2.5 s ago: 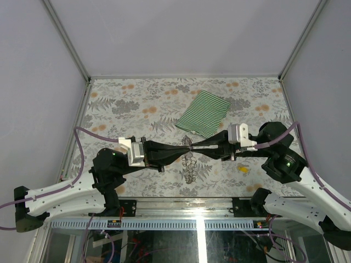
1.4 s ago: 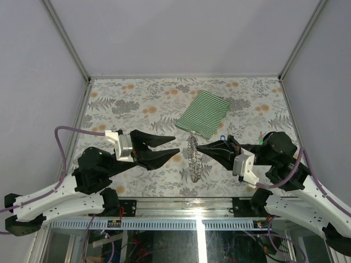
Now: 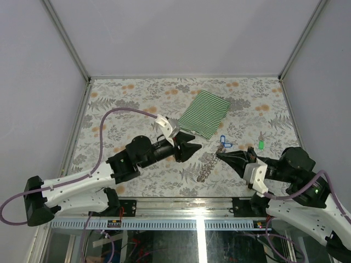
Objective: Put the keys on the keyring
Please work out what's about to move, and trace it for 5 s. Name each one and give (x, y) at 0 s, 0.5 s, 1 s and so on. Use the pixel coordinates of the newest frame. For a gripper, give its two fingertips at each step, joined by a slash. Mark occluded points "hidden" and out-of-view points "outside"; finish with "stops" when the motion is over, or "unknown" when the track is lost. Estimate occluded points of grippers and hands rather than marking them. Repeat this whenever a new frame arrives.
large keyring with small rings: (211, 164) (219, 158) (225, 155) (223, 155) (220, 155) (219, 156) (219, 156) (219, 154) (217, 153) (205, 155) (197, 154)
key with blue tag: (223, 141) (223, 141) (223, 141) hidden hidden (225, 140) (223, 141) (216, 143) (201, 142) (187, 146) (178, 154)
robot's left gripper: (196, 137)/(201, 144) (200, 129)/(208, 134) (217, 131)/(227, 138) (216, 136)/(223, 141) (218, 140)/(222, 143) (218, 140)/(222, 143) (220, 141)/(220, 141) (212, 140)/(212, 140) (199, 136)/(199, 136) (180, 139)/(180, 139) (177, 150)/(177, 150)
robot's right gripper: (216, 154)/(216, 154) (226, 150)/(226, 150) (232, 142)/(232, 142) (230, 141)/(230, 141) (229, 141)/(229, 141) (227, 142)/(227, 142) (226, 143)/(226, 143) (226, 142)/(226, 142) (223, 141)/(223, 141) (207, 145)/(207, 145) (199, 143)/(199, 143)

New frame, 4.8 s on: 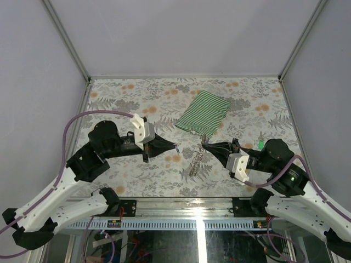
large keyring with small rings: (198, 156) (193, 154) (188, 156) (188, 157) (188, 156) (187, 156) (187, 157) (187, 157) (186, 155) stops
key with blue tag: (177, 150) (181, 154) (184, 153) (183, 155) (183, 155) (183, 153) (183, 151) (183, 150) (182, 148) (181, 146) (181, 142)
robot's left gripper: (176, 146)/(176, 146) (181, 152)/(181, 152) (184, 149)/(184, 150) (183, 149)/(183, 149) (184, 149)/(184, 149) (184, 147)/(184, 147) (182, 145)/(182, 145) (183, 146)/(183, 146) (184, 145)/(184, 145) (182, 141)/(182, 141) (182, 140)/(182, 140)
robot's right gripper: (202, 145)/(202, 145) (196, 141)/(196, 141) (191, 146)/(191, 146) (189, 147)/(189, 147) (189, 148)/(189, 148) (189, 148)/(189, 148) (190, 149)/(190, 149) (189, 147)/(189, 147) (188, 148)/(188, 148) (189, 142)/(189, 142) (187, 142)/(187, 142)

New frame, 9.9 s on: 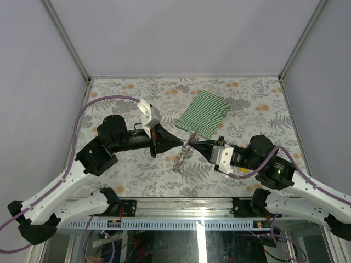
large keyring with small rings: (185, 152) (184, 153) (186, 153) (192, 154) (200, 157) (197, 161) (192, 165) (188, 167) (186, 167) (184, 167) (183, 167)
key with blue tag: (184, 146) (184, 146) (183, 147) (182, 155) (179, 167) (175, 167) stops
robot's left gripper: (183, 141)/(183, 141) (183, 141)/(183, 141) (183, 140)/(183, 140) (184, 152)/(184, 153) (180, 163)/(180, 164) (178, 157)/(180, 159) (177, 140)/(180, 148) (182, 147)/(182, 156) (184, 151)/(183, 158) (184, 153)/(184, 158) (184, 157)/(184, 157)
robot's right gripper: (188, 143)/(188, 143) (189, 144)/(189, 144) (190, 143)/(190, 143) (199, 143)/(199, 143) (203, 148)/(203, 148) (203, 152)/(203, 152) (195, 158)/(195, 158) (190, 157)/(190, 157) (188, 156)/(188, 156) stops

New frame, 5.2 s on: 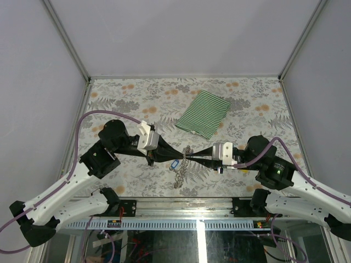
large keyring with small rings: (183, 167) (182, 167) (180, 167) (180, 165) (181, 163) (181, 163) (182, 164) (189, 164) (197, 165) stops
robot's left gripper: (184, 157)/(184, 157) (182, 155)/(182, 155) (183, 154)/(183, 155) (183, 153)/(183, 153) (182, 151)/(182, 151) (182, 151)/(182, 151) (181, 148)/(181, 153) (174, 133)/(177, 139) (170, 151)/(176, 153) (167, 162)/(174, 163) (170, 165)/(174, 165)
robot's right gripper: (186, 157)/(186, 155) (188, 156)/(188, 149) (186, 156)/(187, 150) (186, 157)/(187, 150) (184, 156)/(184, 151) (182, 153)/(182, 150) (182, 152)/(182, 152) (192, 155)/(192, 155) (200, 154)/(200, 154) stops

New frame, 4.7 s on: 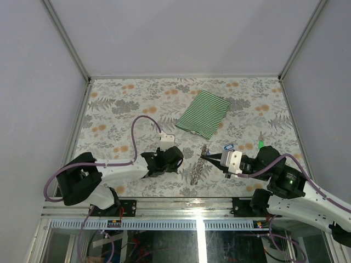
large keyring with small rings: (199, 165) (198, 165) (197, 167) (194, 166) (190, 158) (191, 158) (192, 158) (195, 159) (189, 151) (187, 152) (187, 155)
key with blue tag: (177, 165) hidden hidden (175, 154) (177, 150) (182, 156) (185, 159) (187, 157) (184, 149) stops
robot's left gripper: (168, 164)/(175, 164) (171, 165)/(173, 165) (171, 162)/(171, 162) (171, 148)/(172, 149) (177, 145)/(177, 145) (182, 148)/(182, 148) (188, 155)/(188, 155) (188, 154)/(188, 154) (184, 143)/(184, 143) (184, 140)/(184, 140) (181, 141)/(181, 141)
robot's right gripper: (200, 156)/(200, 156) (200, 157)/(200, 157) (198, 158)/(198, 158) (195, 159)/(195, 159) (192, 148)/(192, 148) (192, 148)/(192, 148) (196, 148)/(196, 148) (195, 149)/(195, 149) (193, 140)/(193, 140) (193, 139)/(193, 139) (191, 146)/(191, 146)

